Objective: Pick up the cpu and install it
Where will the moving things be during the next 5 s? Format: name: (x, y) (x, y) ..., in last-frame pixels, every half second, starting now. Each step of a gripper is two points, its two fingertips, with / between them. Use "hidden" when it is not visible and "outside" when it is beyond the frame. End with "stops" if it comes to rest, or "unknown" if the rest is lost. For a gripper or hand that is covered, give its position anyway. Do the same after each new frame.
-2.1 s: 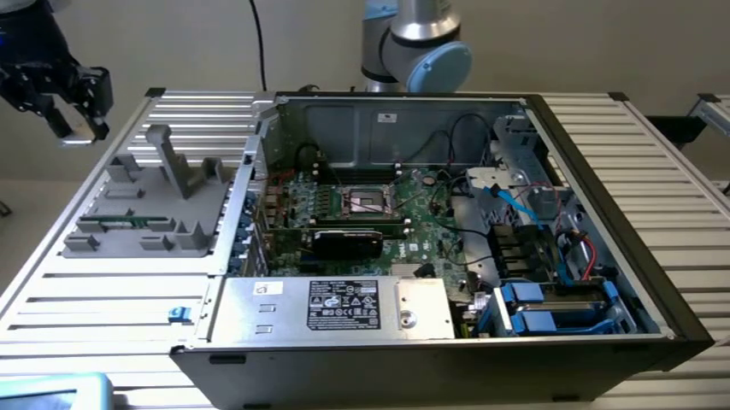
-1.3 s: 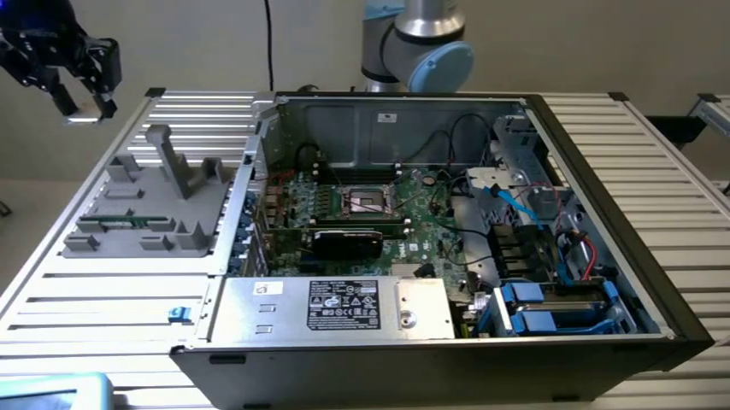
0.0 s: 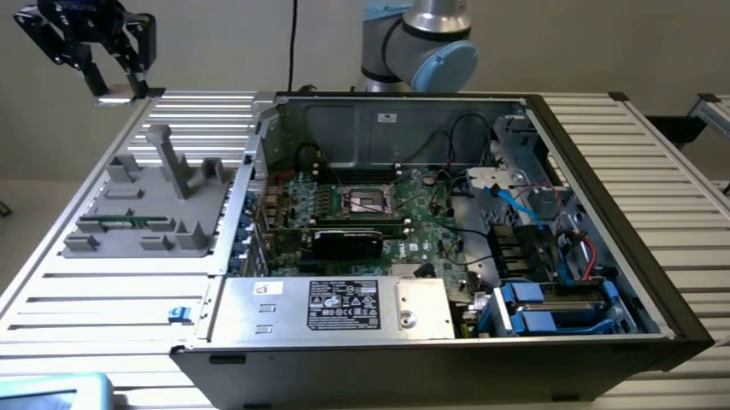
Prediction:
square silver CPU: (117, 95) (135, 93) (152, 91) (169, 90) (186, 88) (205, 87) (225, 86) (244, 86) (259, 87) (278, 87) (297, 87)
gripper: (140, 96)/(104, 94) (157, 94)/(121, 92) (174, 92)/(138, 90) (190, 90)/(155, 88) (208, 89)/(173, 87) (225, 88)/(191, 86) (243, 88)/(208, 86) (261, 88)/(226, 86) (278, 88)/(244, 86) (296, 88)/(262, 86) (313, 88)/(279, 86)

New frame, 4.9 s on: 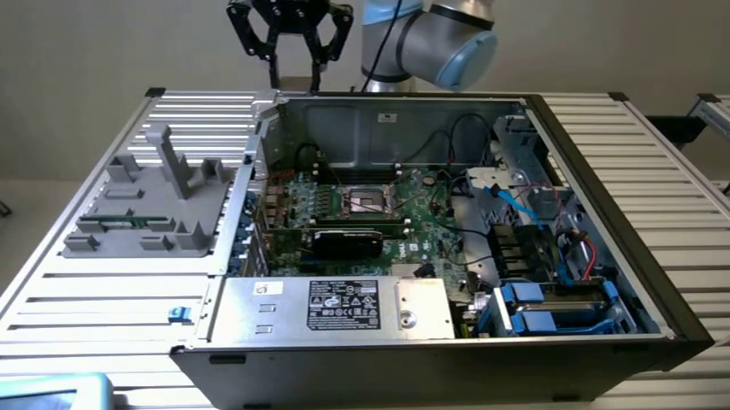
square silver CPU: (294, 87) (308, 87) (318, 87) (325, 87) (332, 87) (339, 88) (344, 90) (350, 92) (354, 94) (358, 96) (360, 98)
gripper: (310, 88)/(276, 86) (324, 88)/(290, 86) (334, 88)/(301, 86) (342, 87)/(308, 87) (349, 88)/(315, 87) (355, 89)/(321, 88) (361, 90)/(328, 90) (366, 93)/(334, 92) (369, 95)/(337, 94) (374, 96)/(342, 95) (377, 99)/(345, 98)

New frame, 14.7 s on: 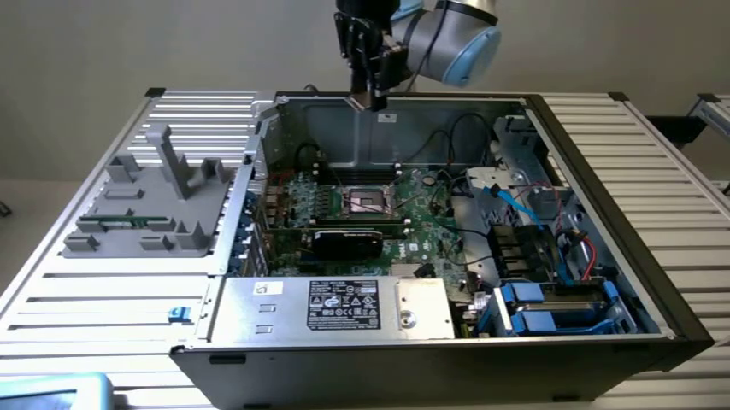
square silver CPU: (364, 100) (365, 101) (365, 102) (366, 104) (367, 105) (368, 105) (368, 106) (368, 106) (368, 109) (367, 114) (367, 121)
gripper: (377, 108)/(361, 93) (376, 110)/(362, 94) (375, 111)/(364, 95) (373, 112)/(365, 96) (372, 113)/(367, 97) (371, 114)/(368, 97) (371, 114)/(368, 97) (370, 114)/(368, 97) (370, 116)/(368, 99) (369, 122)/(368, 104) (369, 128)/(368, 110)

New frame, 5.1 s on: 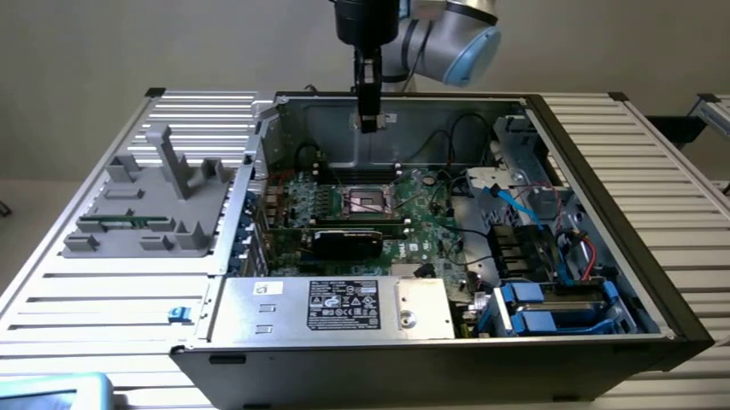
square silver CPU: (367, 122) (367, 129) (367, 137) (367, 145) (367, 152) (367, 159) (367, 166) (367, 171) (367, 174) stops
gripper: (369, 130)/(368, 112) (369, 137)/(368, 119) (369, 145)/(368, 126) (369, 153)/(368, 134) (369, 159)/(368, 140) (369, 167)/(368, 147) (369, 174)/(368, 154) (368, 179)/(368, 159) (368, 184)/(368, 164) stops

